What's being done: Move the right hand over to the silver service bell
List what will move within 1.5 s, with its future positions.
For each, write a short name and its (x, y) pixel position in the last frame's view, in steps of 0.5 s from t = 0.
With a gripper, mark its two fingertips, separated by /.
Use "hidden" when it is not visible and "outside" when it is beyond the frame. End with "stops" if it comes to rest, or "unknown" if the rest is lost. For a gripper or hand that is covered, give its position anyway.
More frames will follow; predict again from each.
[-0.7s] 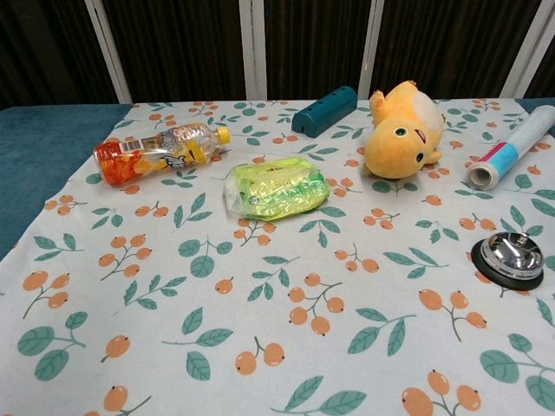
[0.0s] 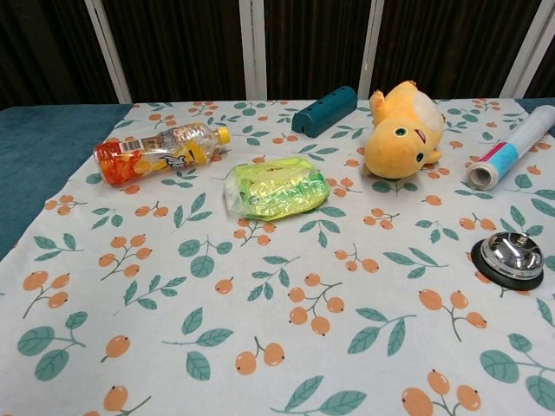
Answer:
orange gripper: outside outside (528, 202)/(536, 195) (523, 224)/(530, 218)

